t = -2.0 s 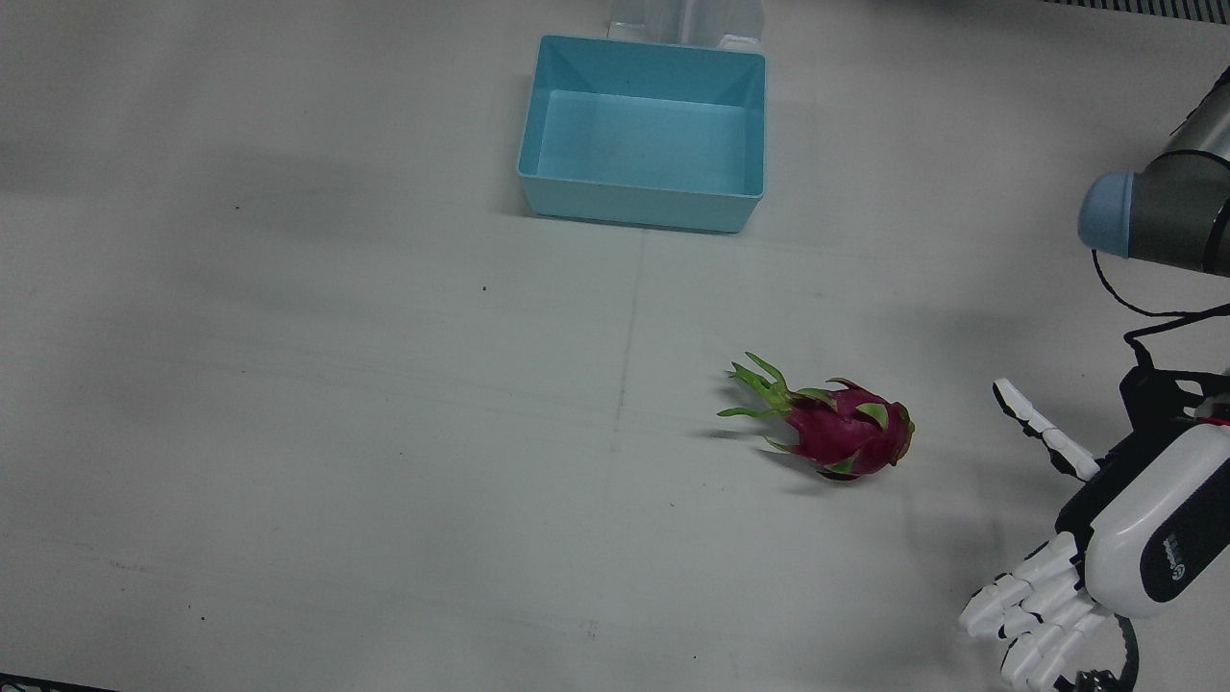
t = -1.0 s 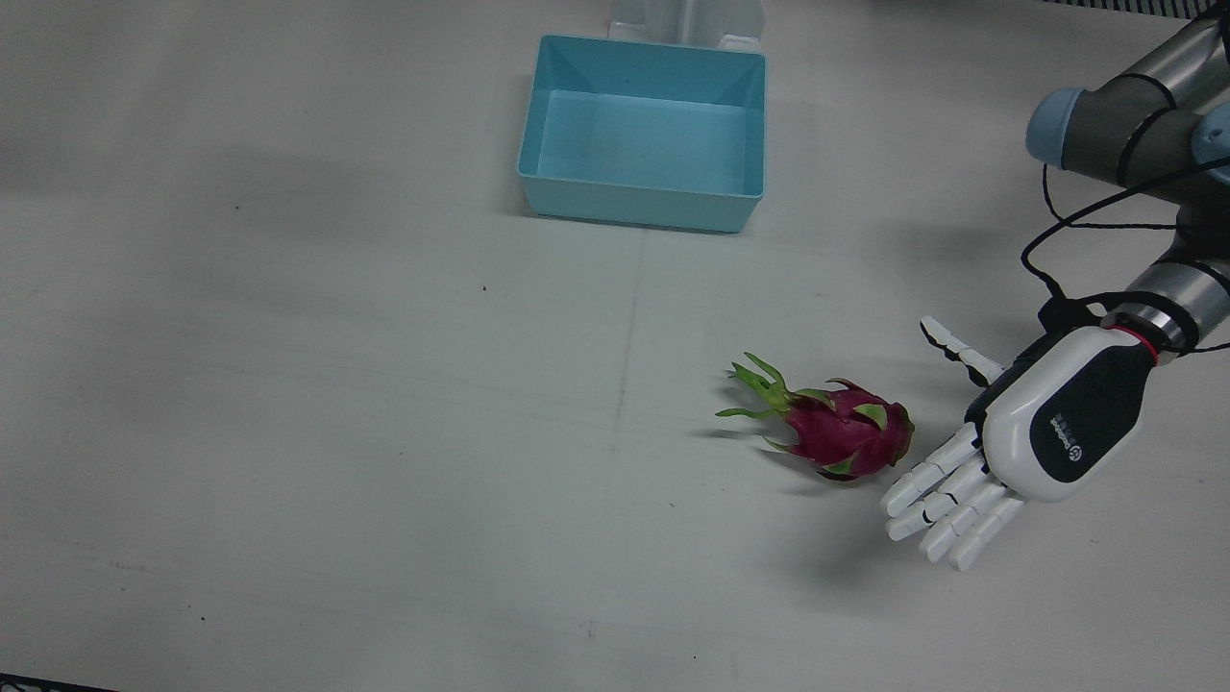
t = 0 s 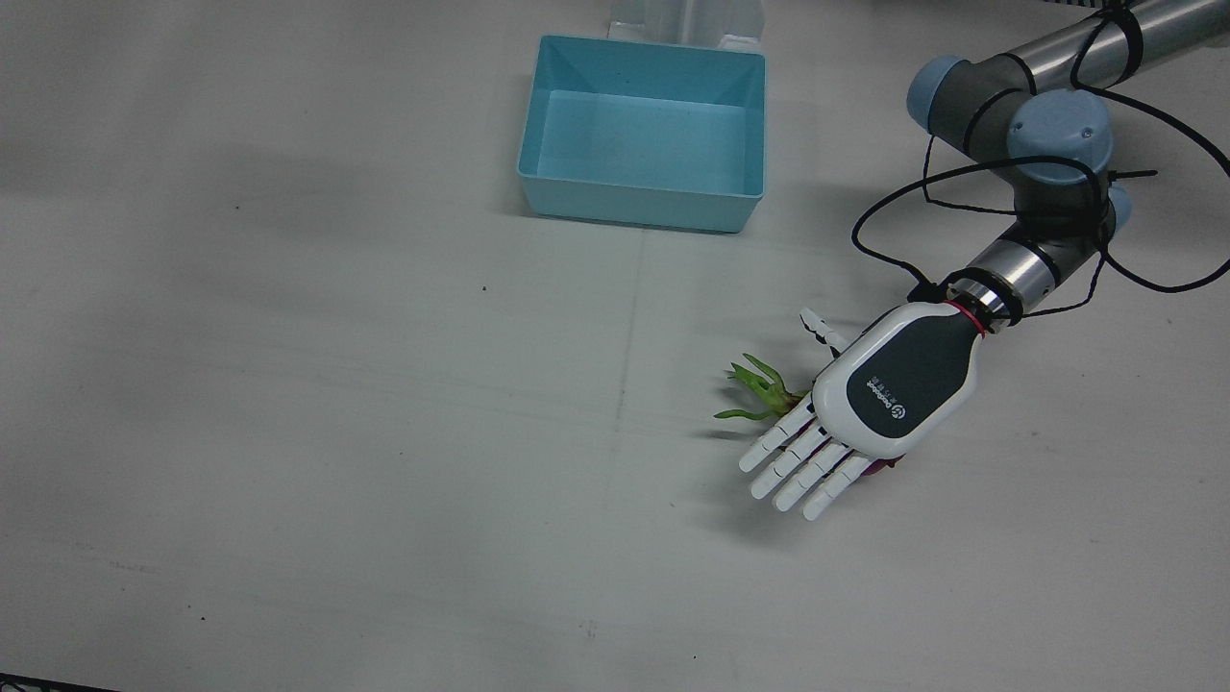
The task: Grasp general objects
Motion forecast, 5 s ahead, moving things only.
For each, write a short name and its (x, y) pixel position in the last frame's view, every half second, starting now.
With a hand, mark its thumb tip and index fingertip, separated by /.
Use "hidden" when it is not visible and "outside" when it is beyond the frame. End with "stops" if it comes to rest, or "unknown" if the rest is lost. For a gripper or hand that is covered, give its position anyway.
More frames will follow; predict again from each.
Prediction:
white robot hand: (803, 313)/(742, 467) (807, 326)/(741, 468) (810, 338)/(741, 468) (816, 352)/(743, 472) (832, 375)/(758, 488) (834, 384)/(764, 500) (831, 388)/(767, 510) (829, 390)/(774, 520) (831, 390)/(774, 518) (839, 390)/(756, 495) (847, 396)/(750, 488)

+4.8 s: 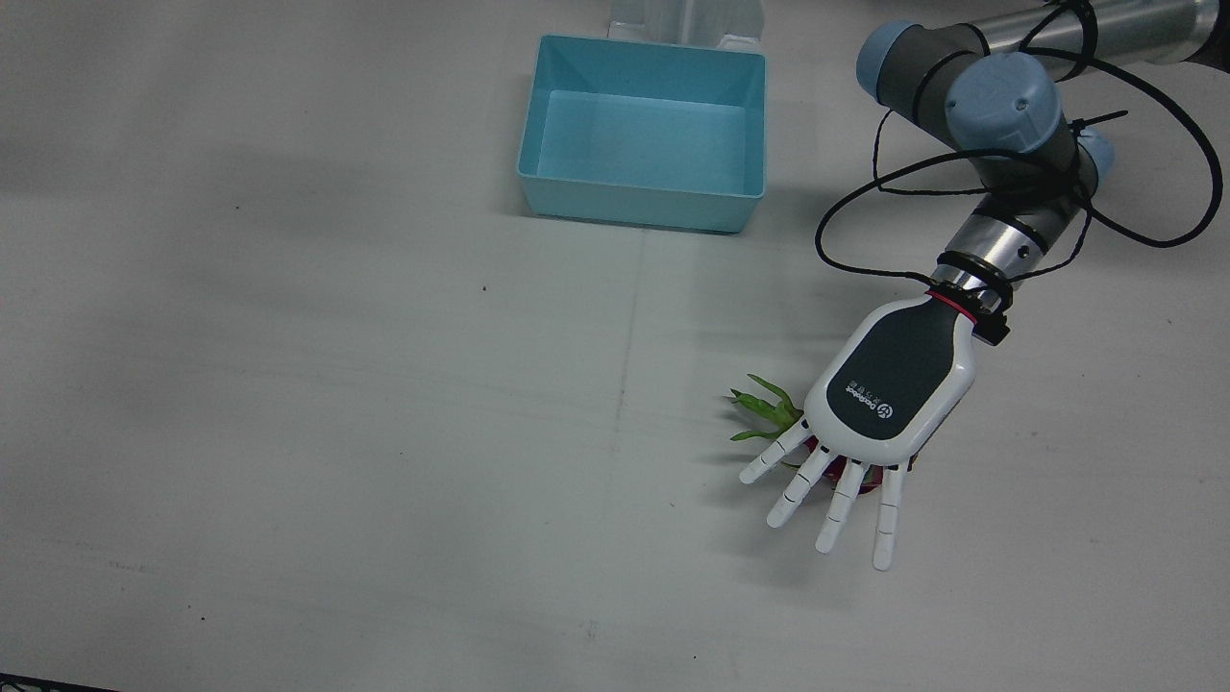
pink dragon fruit: (842, 438) (840, 442) (837, 446) (833, 445) (825, 439) (817, 432) (795, 412) (760, 374) (676, 253) (626, 167) (602, 108)
white robot hand: (844, 390)/(744, 479) (855, 409)/(763, 506) (866, 427)/(782, 533) (868, 430)/(800, 542) (857, 408)/(815, 522) (846, 386)/(830, 503) (817, 360)/(820, 477) (778, 319)/(790, 435) (710, 206)/(691, 315) (664, 129)/(626, 226) (638, 82)/(589, 165)

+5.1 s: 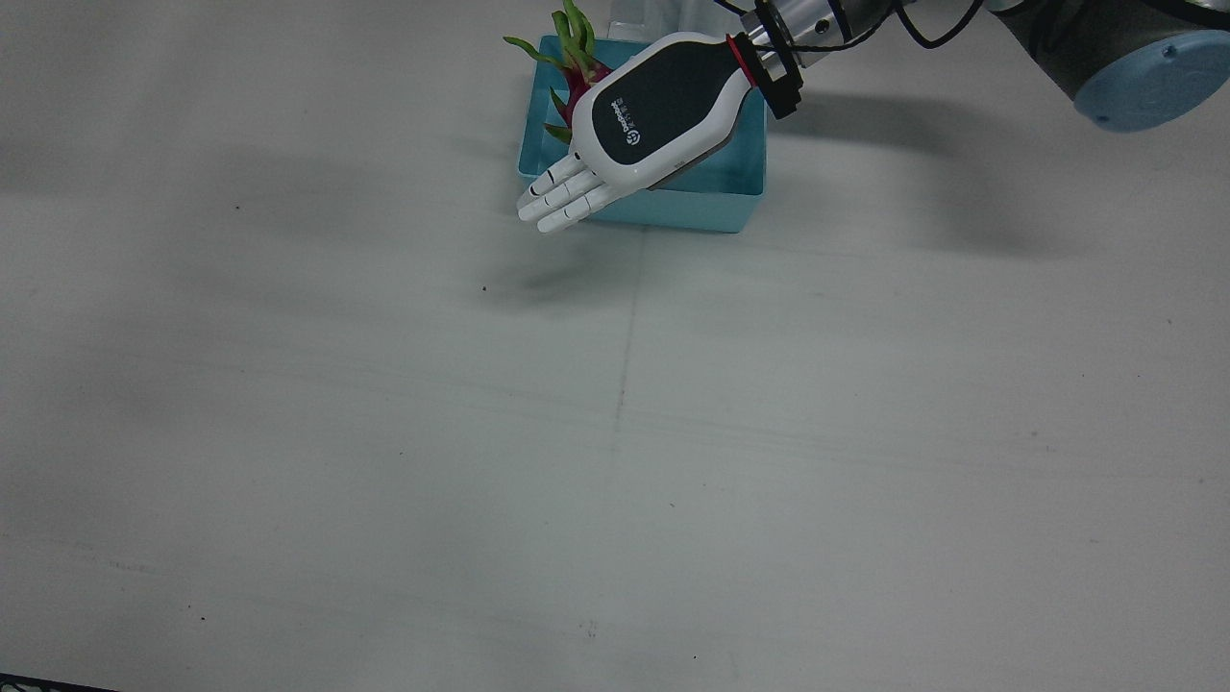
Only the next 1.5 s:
pink dragon fruit: (596, 92) (595, 109) (594, 125) (594, 129)
white robot hand: (630, 69)/(578, 148) (638, 67)/(554, 165) (646, 66)/(530, 183) (657, 70)/(526, 194)

